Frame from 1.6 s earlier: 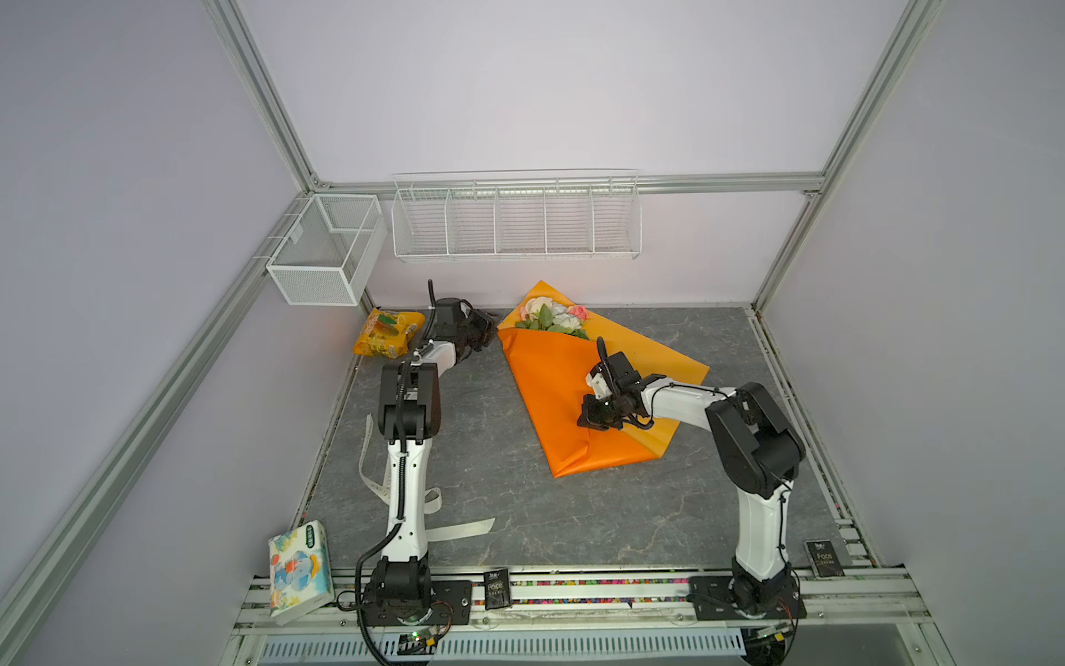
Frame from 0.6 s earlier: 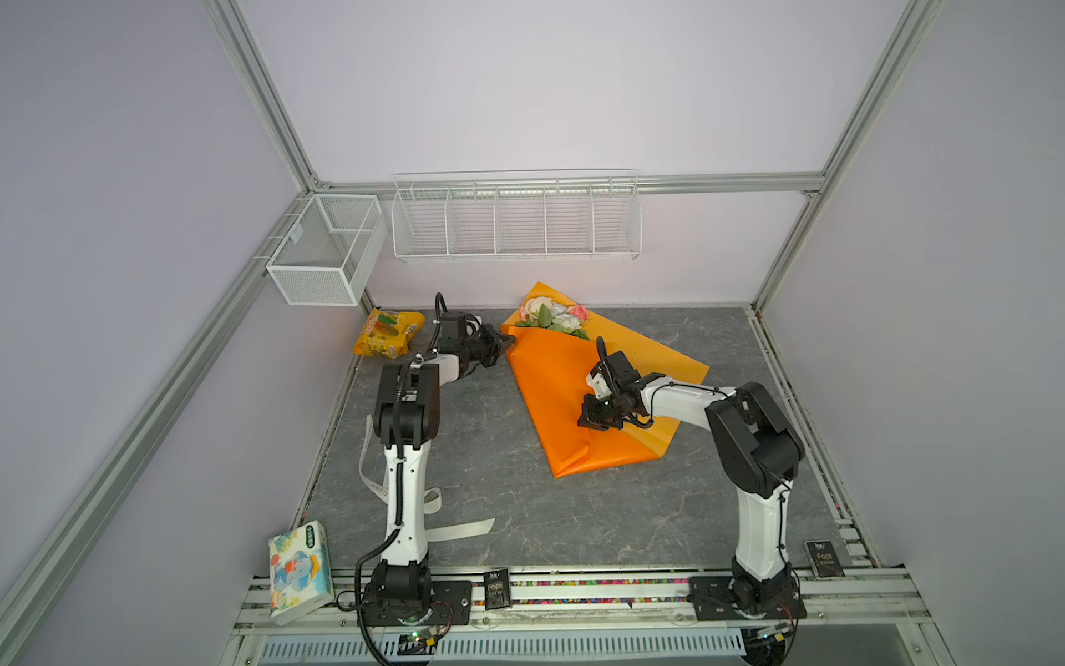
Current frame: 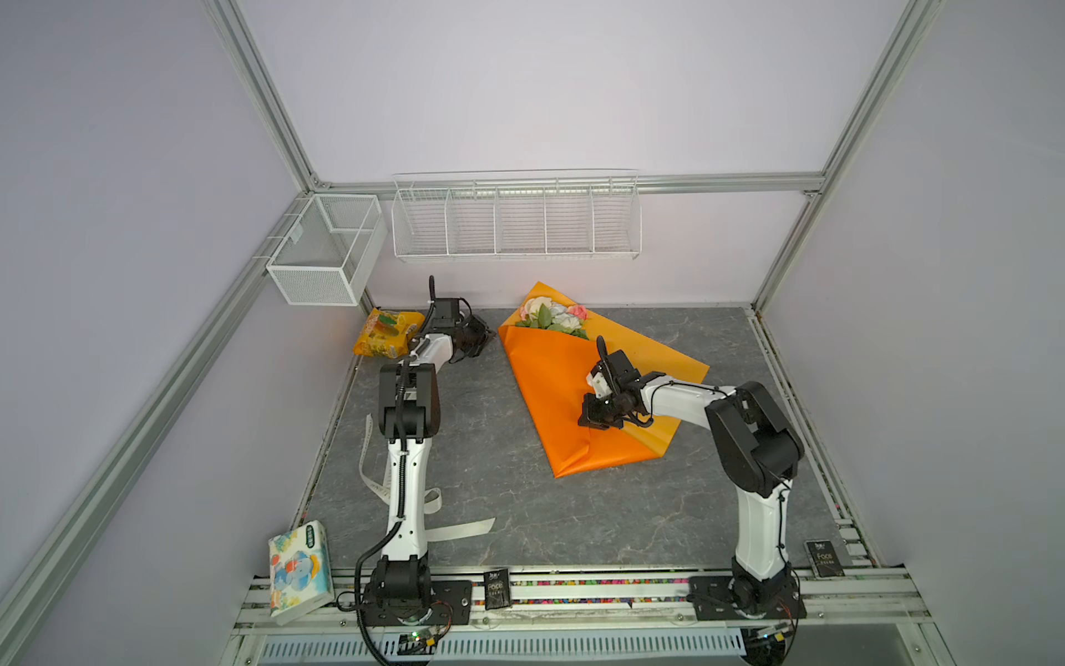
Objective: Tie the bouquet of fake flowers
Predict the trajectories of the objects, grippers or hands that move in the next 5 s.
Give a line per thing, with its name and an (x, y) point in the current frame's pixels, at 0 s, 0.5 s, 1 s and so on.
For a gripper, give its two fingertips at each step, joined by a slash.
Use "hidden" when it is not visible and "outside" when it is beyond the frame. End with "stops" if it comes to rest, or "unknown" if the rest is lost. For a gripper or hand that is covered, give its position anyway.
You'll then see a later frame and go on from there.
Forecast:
robot's left gripper: (497, 334)/(497, 334) (511, 330)/(513, 328) (584, 434)/(586, 434) (605, 452)/(607, 451) stops
robot's right gripper: (579, 423)/(580, 423) (577, 418)/(589, 421) (639, 410)/(658, 418) (676, 432)/(694, 446) (666, 423)/(682, 438) (658, 400)/(668, 412) (658, 390)/(664, 402) (653, 399)/(655, 401) (647, 388)/(648, 388) stops

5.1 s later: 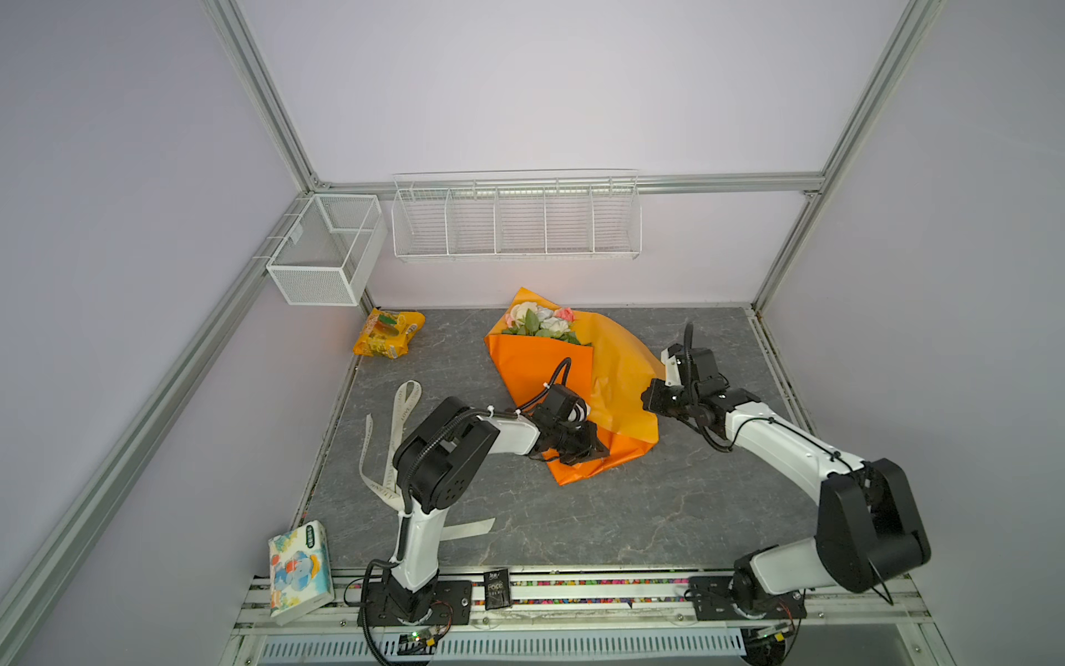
flower bouquet in orange wrapping paper: (576, 385) (576, 385) (576, 385) (572, 384) (565, 384) (555, 387) stops
robot's left gripper: (607, 455)/(608, 455) (604, 457)/(607, 456) (618, 452)/(621, 450) (616, 469)/(618, 467) (608, 459)/(613, 458) (552, 437)/(563, 430) (516, 408)/(530, 387) (525, 410)/(536, 387) (526, 405)/(527, 404) stops
robot's right gripper: (642, 396)/(643, 397) (641, 386)/(642, 387) (642, 389)/(643, 389) (634, 394)/(635, 394) (604, 392)/(605, 392) (584, 400)/(585, 400) (554, 418)/(557, 418) (535, 421)/(547, 420) (551, 415)/(566, 417) (582, 452)/(586, 453) (591, 413)/(595, 414)

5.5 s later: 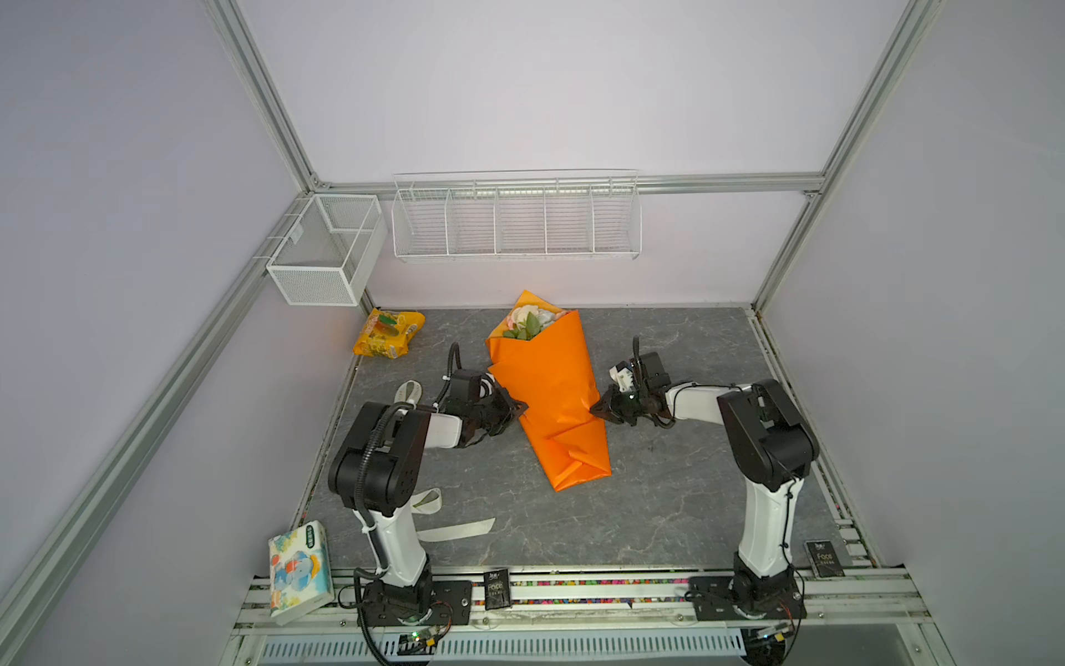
flower bouquet in orange wrapping paper: (548, 390) (549, 390) (549, 390) (549, 390) (550, 391) (549, 390) (551, 391) (557, 389) (586, 379) (616, 368) (619, 364)
robot's left gripper: (526, 408)/(527, 407) (524, 411)/(525, 410) (524, 411)/(525, 410) (525, 410)/(526, 409) (526, 409)/(526, 408) (517, 416)/(529, 403) (508, 419)/(527, 398) (521, 409)/(529, 399) (543, 396)/(543, 396) (590, 379)/(591, 379) (595, 374)/(603, 366)
robot's right gripper: (590, 411)/(592, 413) (581, 378)/(584, 380) (594, 389)/(597, 391) (579, 443)/(582, 444) (583, 446)/(587, 448) (583, 471)/(588, 473) (596, 396)/(611, 402) (584, 394)/(599, 401) (600, 393)/(603, 396) (657, 387)/(660, 391) (665, 380)/(670, 387)

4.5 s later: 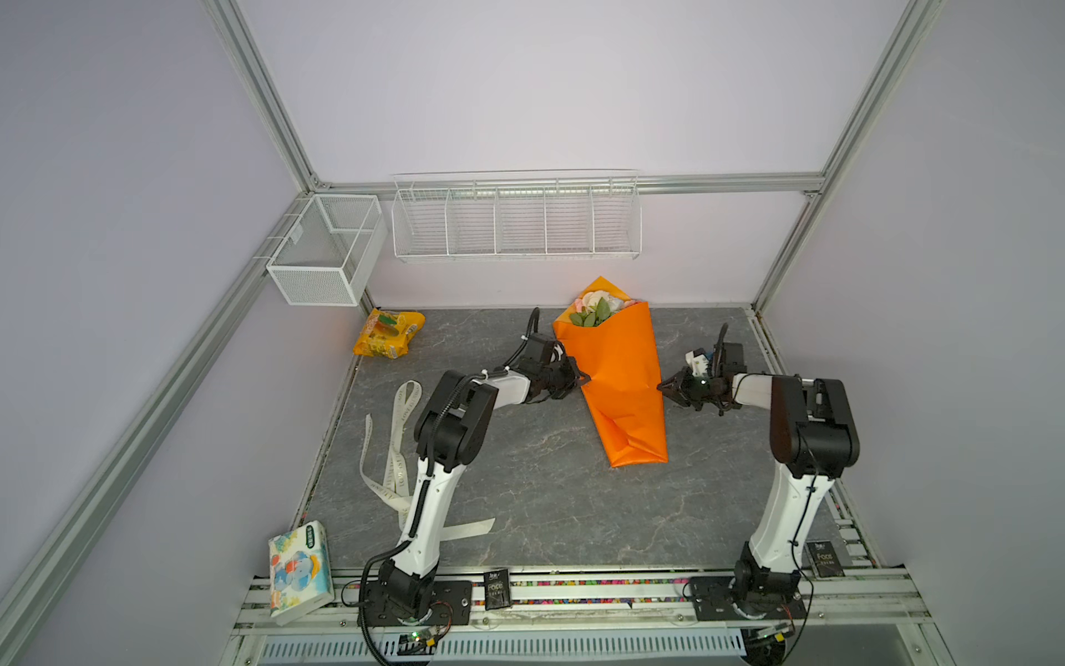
cream printed ribbon: (399, 470) (399, 470) (399, 470) (399, 470) (399, 470) (399, 470) (407, 470) (480, 467) (505, 473) (510, 478) (499, 478)
robot's left gripper: (590, 379)/(591, 379) (595, 374)/(603, 366) (580, 388)/(597, 371) (516, 395)/(536, 380) (418, 464)/(444, 443) (428, 504)/(454, 485) (454, 495)/(456, 494) (569, 442)/(569, 442) (633, 446)/(643, 444) (544, 453)/(579, 445) (536, 439)/(558, 432)
robot's right gripper: (657, 387)/(660, 391) (665, 380)/(670, 387) (672, 370)/(684, 379) (633, 392)/(646, 397) (535, 443)/(550, 437) (535, 450)/(551, 444) (552, 452)/(569, 447) (628, 446)/(646, 448) (671, 448)/(689, 451) (637, 462)/(653, 462) (604, 468)/(621, 465)

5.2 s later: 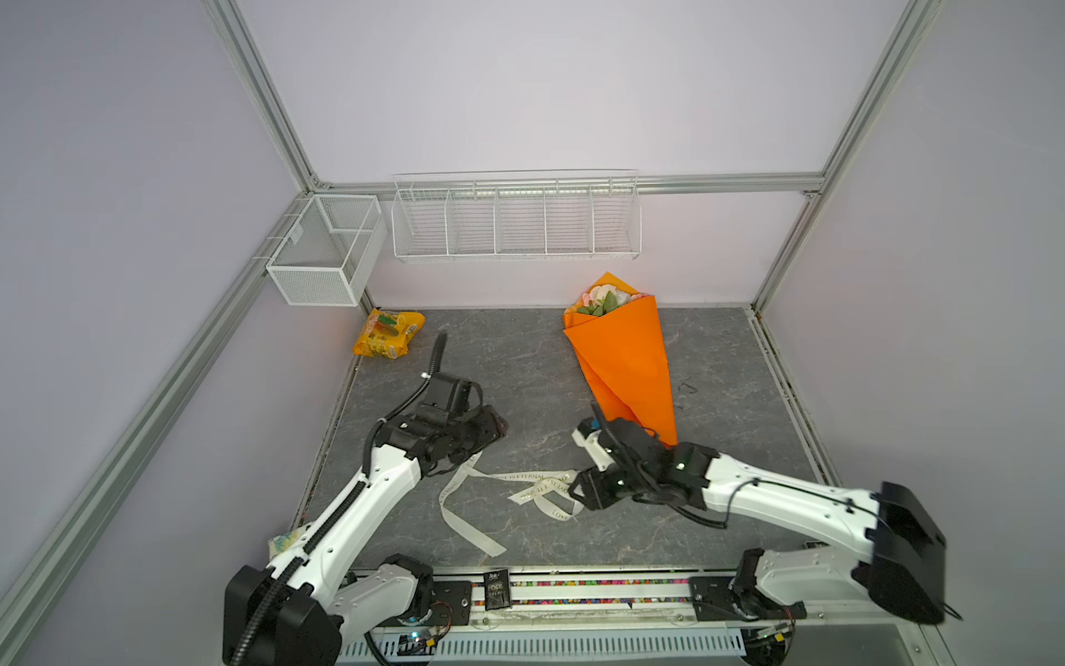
cream printed ribbon: (496, 478) (496, 478) (496, 478) (496, 478) (498, 478) (501, 476) (501, 476) (501, 476) (506, 476) (554, 466) (576, 467)
robot's left gripper: (482, 441)/(505, 426) (425, 488)/(446, 460) (427, 499)/(448, 470) (437, 515)/(456, 488) (450, 504)/(454, 498) (453, 497)/(453, 497) (453, 498)/(454, 497) (450, 498)/(450, 497) (447, 491)/(447, 490) (403, 420)/(403, 419) (355, 417)/(356, 416)
robot's right gripper: (568, 492)/(584, 484) (510, 511)/(524, 495) (517, 506)/(527, 492) (521, 497)/(523, 494) (511, 507)/(522, 491) (517, 496)/(518, 495) (513, 513)/(523, 489) (517, 511)/(523, 496) (524, 486)/(525, 485) (759, 384)/(760, 384) (879, 435)/(880, 436)

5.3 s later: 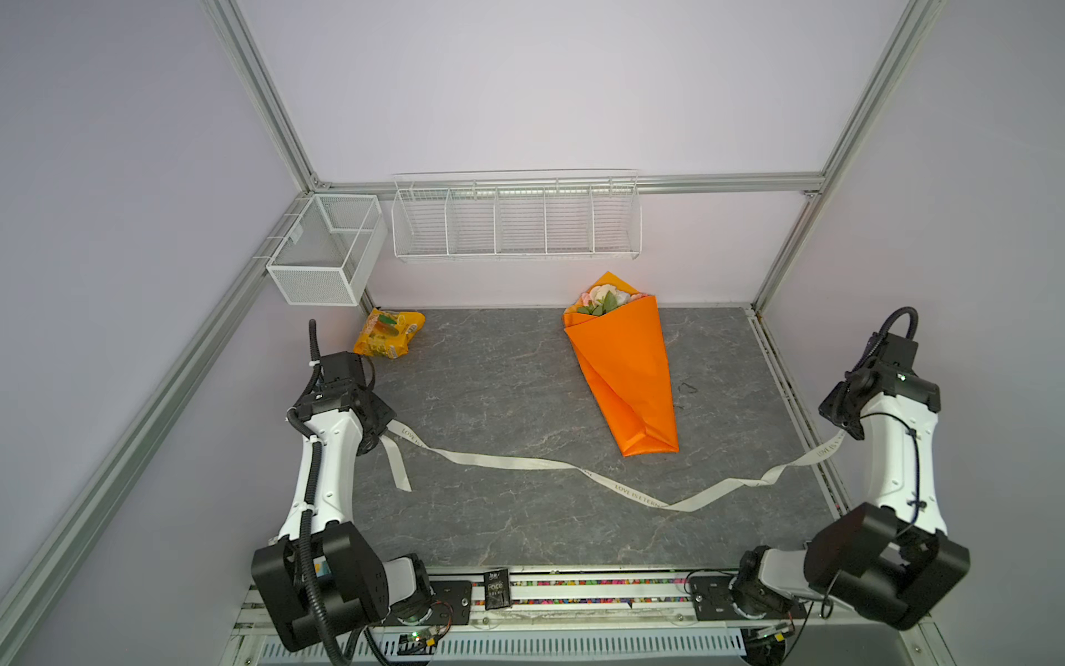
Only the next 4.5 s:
flower bouquet in orange wrapping paper: (622, 360) (622, 360) (622, 360) (622, 360) (622, 360) (624, 360) (624, 360) (621, 361) (611, 365) (606, 376)
cream printed ribbon: (589, 473) (577, 467) (559, 458) (569, 460) stops
robot's left gripper: (373, 432)/(373, 431) (329, 436)/(329, 435) (319, 428)/(336, 409) (362, 396)/(394, 365) (555, 388)/(582, 369) (575, 372)/(596, 353) (587, 365)/(600, 350) (599, 359)/(600, 357) (591, 354)/(592, 354) (578, 360)/(579, 359)
robot's right gripper: (852, 423)/(853, 424) (844, 384)/(845, 385) (827, 368)/(846, 374) (756, 345)/(785, 357) (671, 372)/(692, 382) (656, 356)/(674, 366) (645, 346)/(660, 357) (639, 347)/(644, 353) (631, 354)/(632, 356) (625, 350)/(626, 351)

